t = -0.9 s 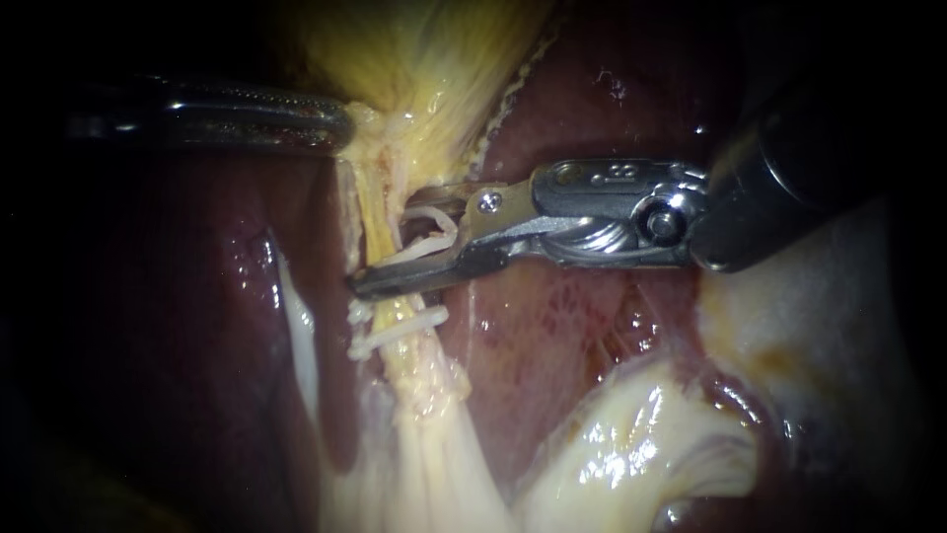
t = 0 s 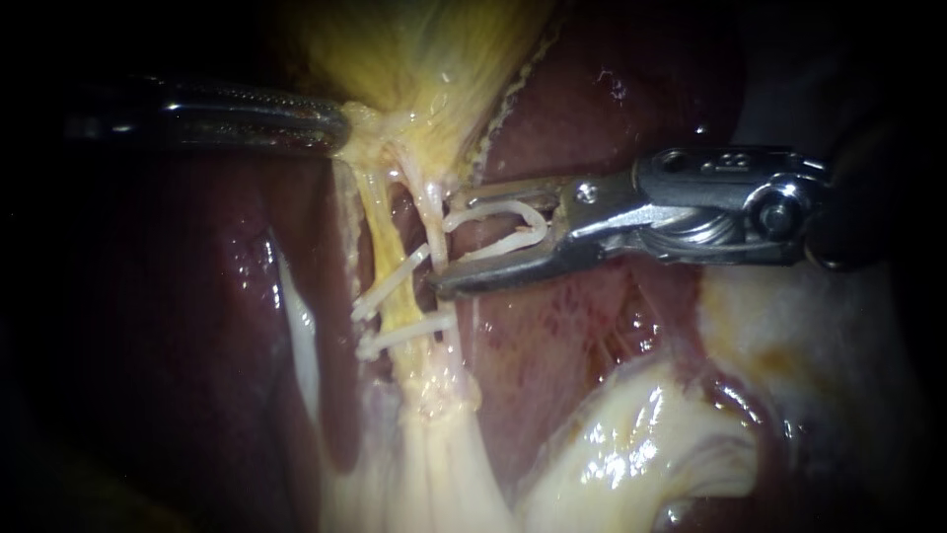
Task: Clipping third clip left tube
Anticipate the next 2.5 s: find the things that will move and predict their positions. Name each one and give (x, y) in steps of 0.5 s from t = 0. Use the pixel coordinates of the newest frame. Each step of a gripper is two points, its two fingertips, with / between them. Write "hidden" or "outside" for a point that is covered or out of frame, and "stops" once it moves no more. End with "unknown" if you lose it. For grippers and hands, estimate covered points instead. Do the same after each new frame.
white surgical clip: (497, 234) (471, 235) (444, 236) (419, 233) (394, 226) (369, 219)
right gripper: (435, 283)/(442, 201) (409, 282)/(419, 203) (383, 282)/(396, 205) (358, 277)/(372, 207) (334, 271)/(348, 209) (310, 265)/(323, 211)

